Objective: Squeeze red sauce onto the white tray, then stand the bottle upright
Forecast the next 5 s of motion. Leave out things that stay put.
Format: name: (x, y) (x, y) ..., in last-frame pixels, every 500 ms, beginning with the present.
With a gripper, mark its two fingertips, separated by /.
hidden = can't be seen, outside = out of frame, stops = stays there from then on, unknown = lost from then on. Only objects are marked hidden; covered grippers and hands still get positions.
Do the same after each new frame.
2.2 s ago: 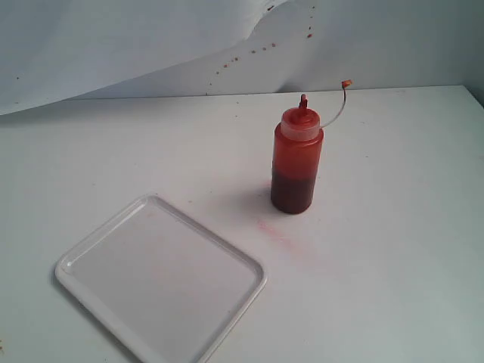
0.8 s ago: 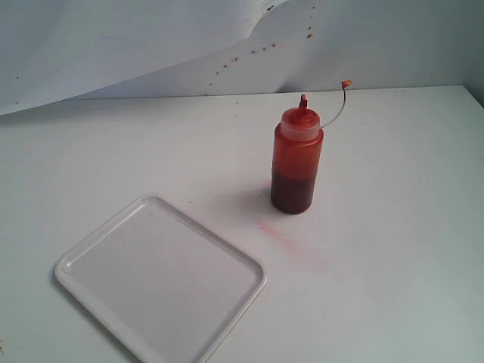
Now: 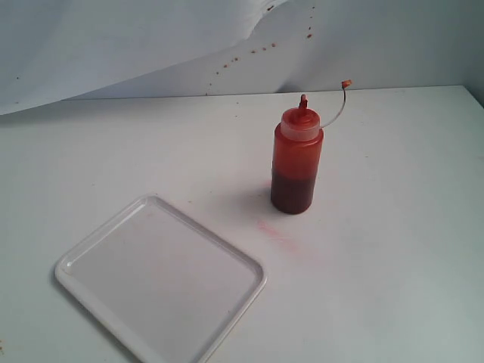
red sauce squeeze bottle: (296, 160) (296, 160) (296, 160) (296, 160) (296, 160) (292, 156) (296, 152) (297, 150) (287, 135) (258, 122) (221, 122)
robot's right gripper: outside outside (334, 189)/(382, 161) (281, 185)/(316, 158) (260, 189)/(292, 161) (262, 185)/(295, 160) (265, 181)/(300, 158) (268, 183)/(294, 164) (263, 179)/(285, 151) (252, 148)/(273, 107) (246, 157)/(256, 106)

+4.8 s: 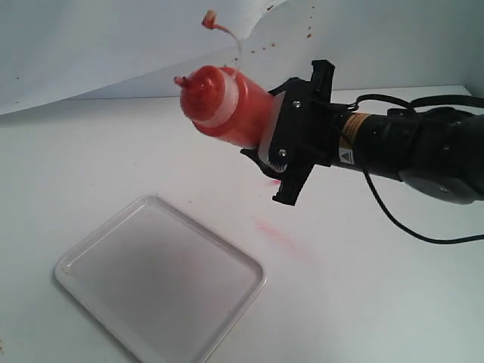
red sauce squeeze bottle: (239, 114) (194, 135) (191, 147) (169, 165) (181, 159) (193, 154) (203, 149) (203, 154) stops
robot's left gripper: outside outside outside outside outside (43, 157)/(43, 157) (110, 136)/(130, 115) (150, 157)/(172, 130) (175, 161)/(197, 144) (192, 154)/(209, 146) (195, 158)/(208, 151)
robot's right gripper: (245, 149)/(259, 100) (221, 148)/(226, 95) (232, 114)/(212, 74) (200, 123)/(171, 90) (209, 123)/(184, 92) (232, 111)/(209, 81) (231, 113)/(208, 83) (231, 118)/(207, 89) stops

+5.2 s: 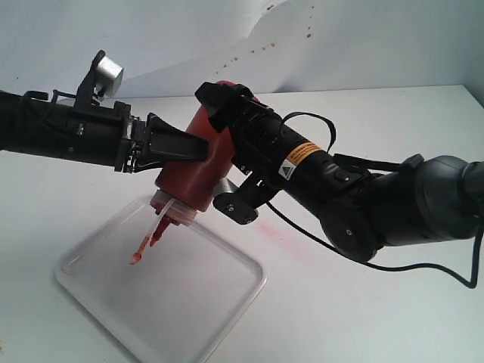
robot's left gripper: (195, 158)/(208, 151) (196, 157)/(208, 152) (196, 157)/(209, 152) (191, 174)/(205, 175) (193, 171)/(205, 173) (193, 171)/(205, 172) (194, 167)/(206, 169) (197, 158)/(210, 156) stops

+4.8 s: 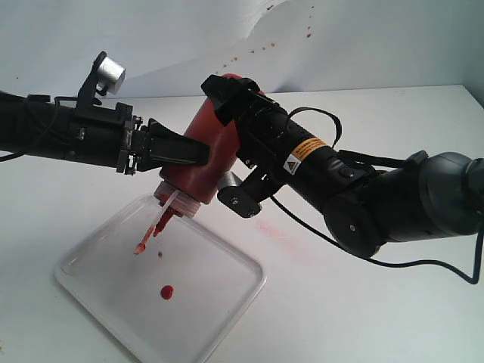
red sauce squeeze bottle: (206, 146) (206, 146) (209, 148) (207, 143) (215, 138) (246, 106) (314, 88) (336, 132) (338, 158) stops
robot's left gripper: (197, 156)/(209, 155) (197, 156)/(208, 155) (197, 145)/(213, 140) (149, 117)/(161, 101) (136, 134)/(143, 134) (130, 144)/(130, 144) (125, 138)/(125, 138) (141, 142)/(141, 142) stops
robot's right gripper: (234, 111)/(210, 82) (234, 112)/(210, 83) (244, 124)/(225, 90) (235, 130)/(235, 86) (230, 163)/(245, 118) (225, 142)/(260, 108) (283, 116)/(322, 96) (302, 167)/(334, 150) (305, 187)/(336, 170) (303, 190)/(333, 172) (298, 187)/(337, 165)

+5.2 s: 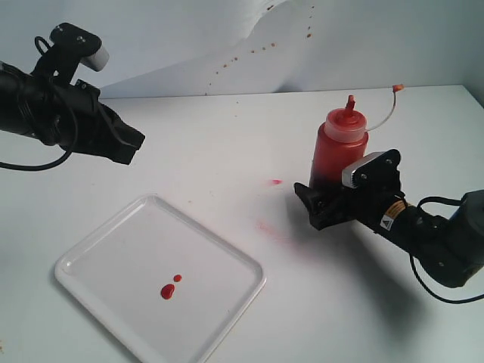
robot's left gripper: (141, 141)/(141, 141) (141, 141)/(141, 141) (141, 140)/(141, 140) (85, 147)/(85, 147) (3, 156)/(3, 156) outside outside outside outside outside outside
robot's right gripper: (297, 188)/(338, 165) (301, 189)/(343, 166) (323, 205)/(370, 180) (344, 189)/(400, 165) (372, 188)/(412, 188) outside (460, 235)/(460, 235) outside outside outside outside

